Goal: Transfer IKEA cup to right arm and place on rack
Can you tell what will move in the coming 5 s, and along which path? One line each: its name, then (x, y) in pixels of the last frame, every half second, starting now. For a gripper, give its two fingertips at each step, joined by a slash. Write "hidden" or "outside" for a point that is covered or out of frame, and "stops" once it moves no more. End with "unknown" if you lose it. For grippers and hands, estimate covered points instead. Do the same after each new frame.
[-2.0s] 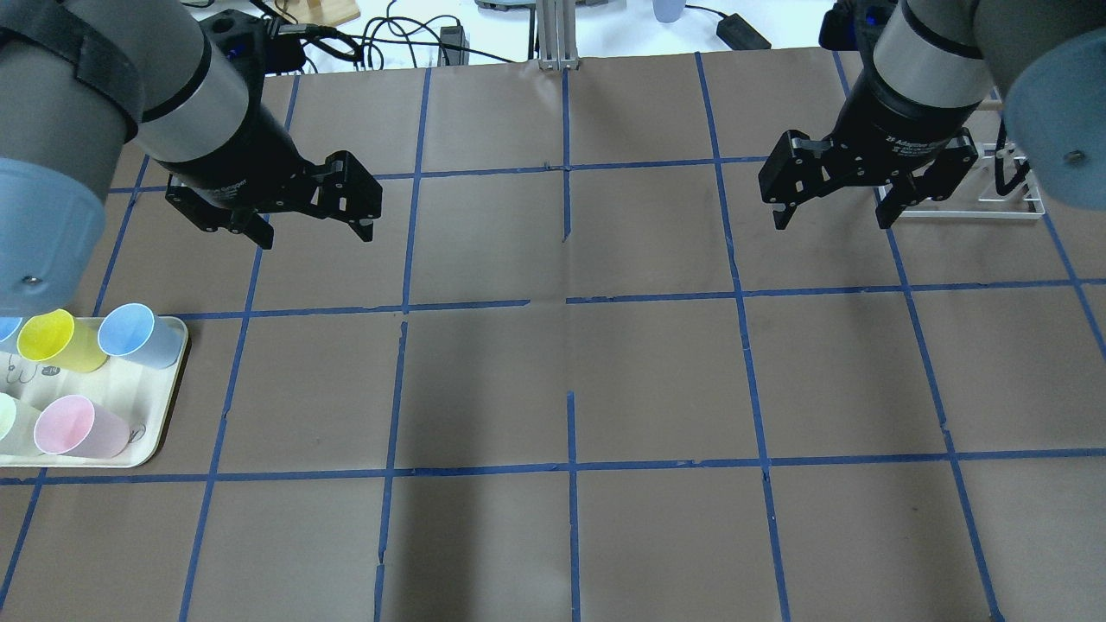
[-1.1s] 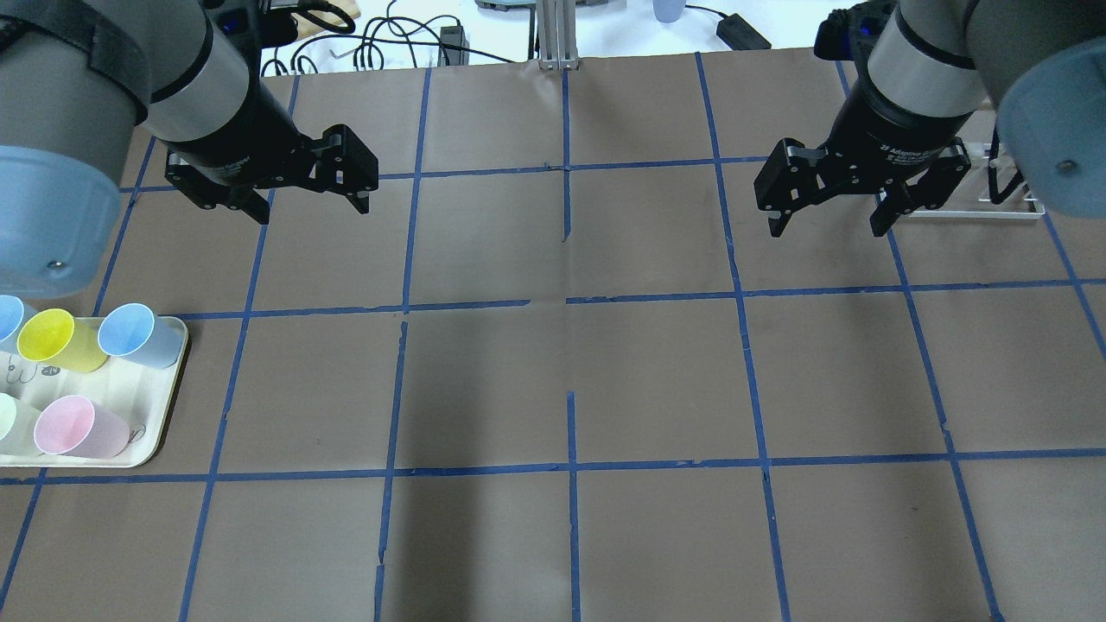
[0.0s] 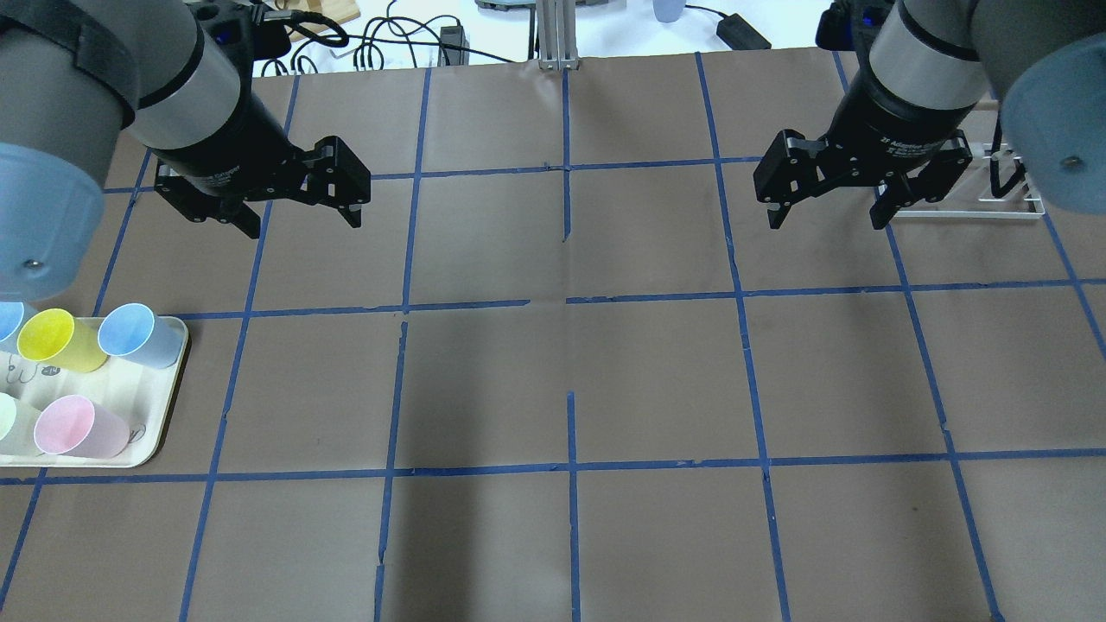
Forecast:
robot's left gripper: (260, 230)/(353, 220) (257, 230)/(350, 219) (211, 210)/(304, 199) (69, 209)/(156, 212) outside/(54, 250) outside outside outside outside outside outside
robot's right gripper: (777, 221)/(870, 222) (777, 220)/(869, 221) (777, 222)/(869, 222) (741, 217)/(829, 225) (664, 179)/(739, 207) (640, 99)/(693, 159) (623, 76)/(653, 152) (611, 108)/(634, 178) (581, 91)/(601, 166) (552, 40)/(572, 132) (540, 27)/(555, 123)

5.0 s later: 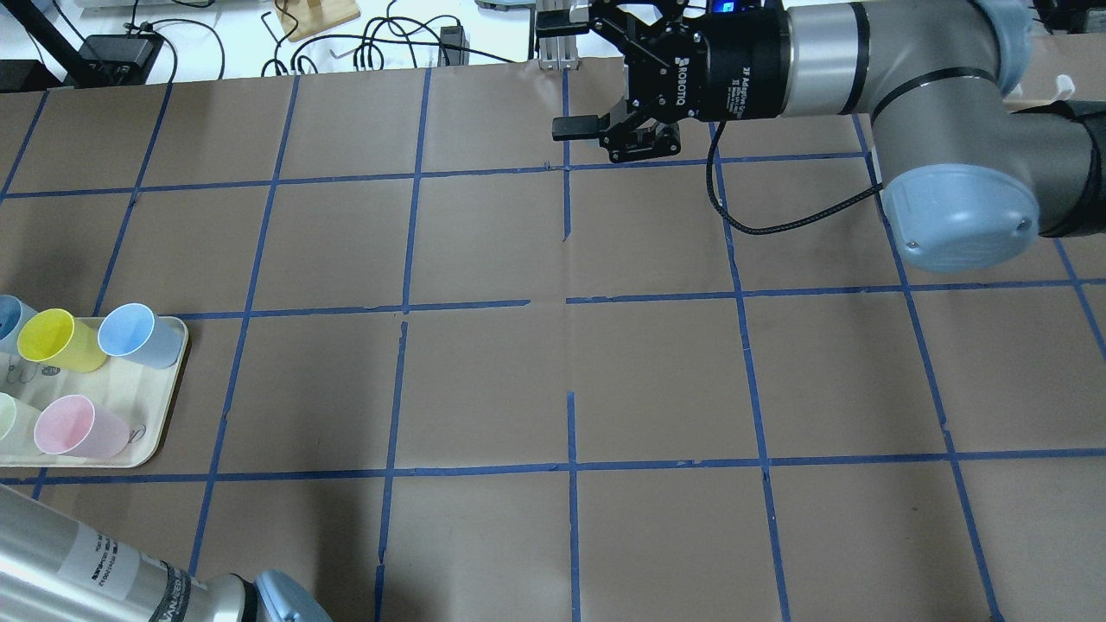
light blue plastic cup: (12, 327) (6, 320) (1, 297) (25, 244) (119, 186) (260, 107) (380, 68) (451, 70) (494, 85) (514, 94) (518, 99)
robot's left gripper: outside outside outside outside (89, 199)/(90, 198) (245, 138)/(246, 136) (376, 92)/(376, 89) (432, 108)/(433, 106) (481, 122)/(481, 119) (499, 133)/(499, 131) (508, 139)/(508, 137)
robot's right gripper: (538, 30)/(553, 125) (528, 48)/(550, 138) (528, 57)/(551, 146) (529, 61)/(551, 150) (531, 88)/(551, 168) (531, 86)/(548, 168) (531, 81)/(547, 167) (533, 66)/(545, 160) (537, 52)/(544, 155) (540, 40)/(542, 148) (538, 45)/(539, 143)

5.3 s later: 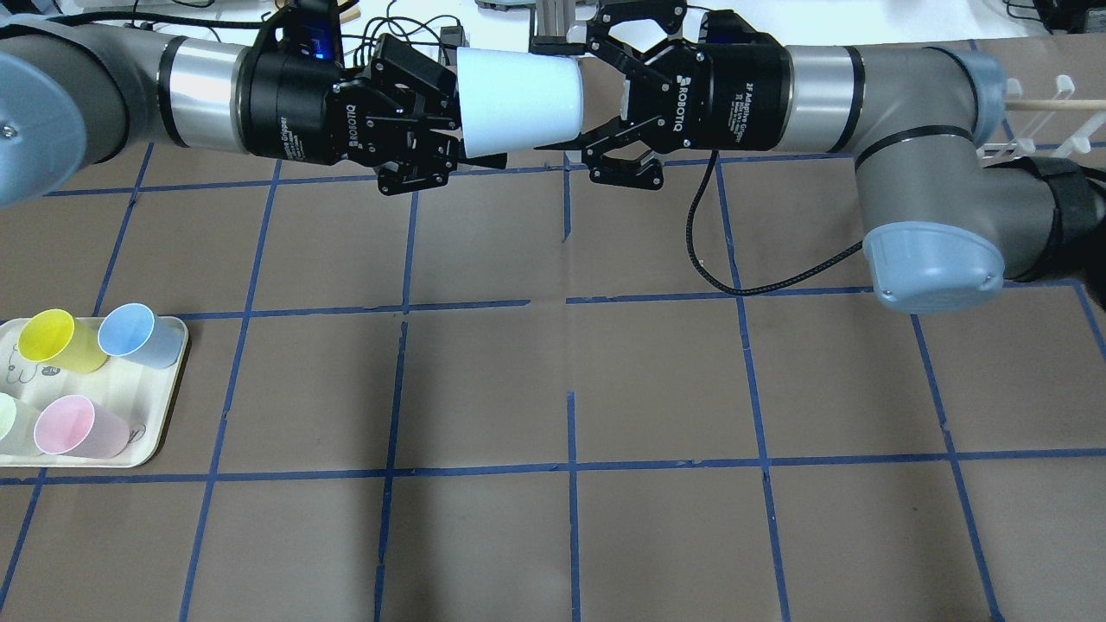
light blue plastic cup: (520, 102) (538, 83) (556, 66) (577, 82) (604, 105) (650, 148) (716, 199) (793, 234) (865, 229) (930, 195) (992, 173)
robot's left gripper: (512, 146)/(514, 136) (489, 171)/(503, 85) (442, 154)/(467, 52) (311, 185)/(371, 115) (258, 183)/(342, 159) (273, 174)/(359, 164) (268, 198)/(357, 180) (280, 193)/(371, 177) stops
robot's right gripper: (534, 50)/(535, 136) (534, 43)/(533, 125) (574, 16)/(566, 100) (611, 6)/(601, 88) (613, 65)/(627, 136) (653, 102)/(683, 163) (705, 160)/(748, 203) (782, 210)/(838, 229) (838, 207)/(898, 210) (905, 175)/(960, 169) (969, 158)/(1021, 147)

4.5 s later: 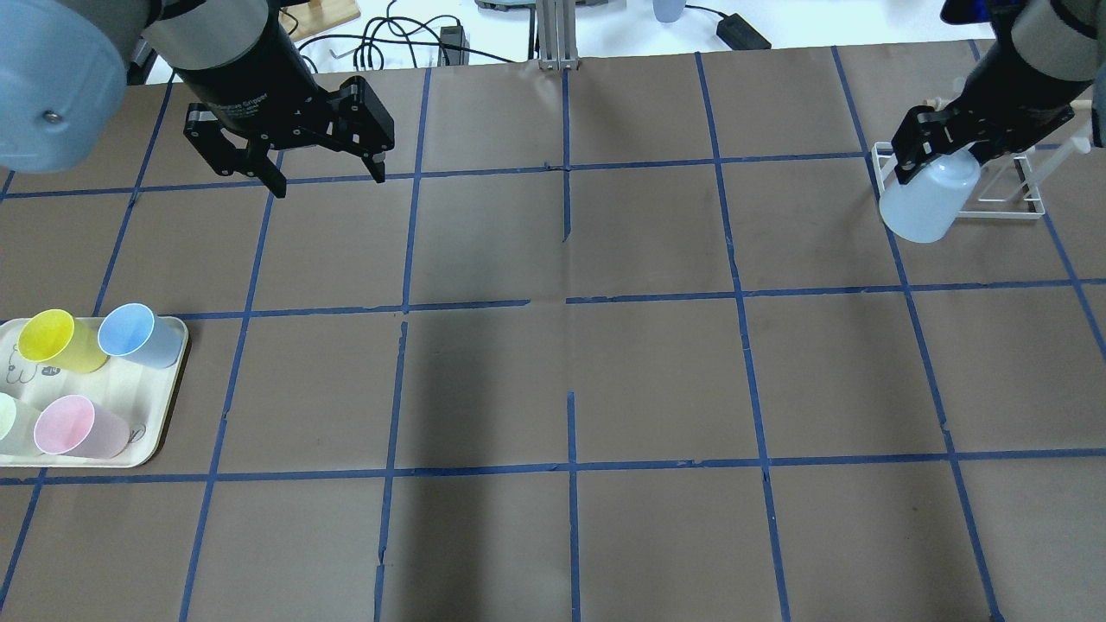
light blue plastic cup: (928, 195) (990, 174) (1003, 151) (999, 137) (993, 135) (987, 141) (979, 150) (970, 158) (963, 165) (957, 176) (957, 176)
robot's right gripper: (902, 176)/(958, 170) (968, 159)/(1020, 148) (981, 131)/(1031, 118) (979, 121)/(1027, 107) (975, 117)/(1021, 104) (968, 124)/(1014, 111) (960, 135)/(1004, 123) (950, 143)/(993, 132) (941, 145)/(1000, 131) (952, 131)/(1017, 117) (970, 128)/(1049, 120)

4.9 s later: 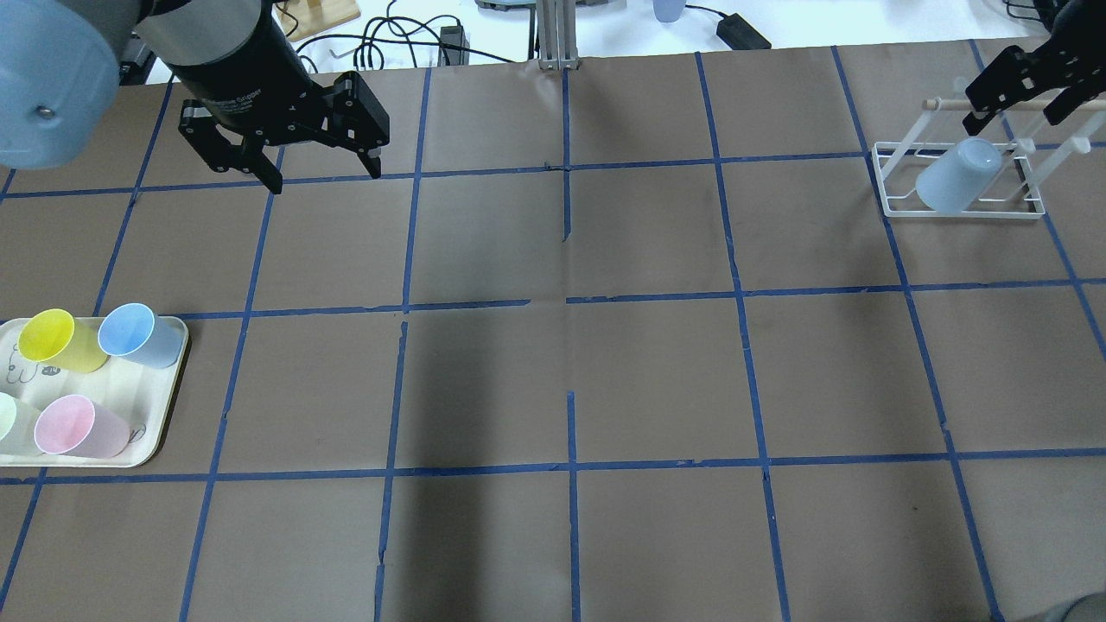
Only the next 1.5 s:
robot's right gripper: (970, 127)/(1045, 118) (901, 138)/(993, 136) (802, 190)/(897, 188) (799, 236)/(898, 234)

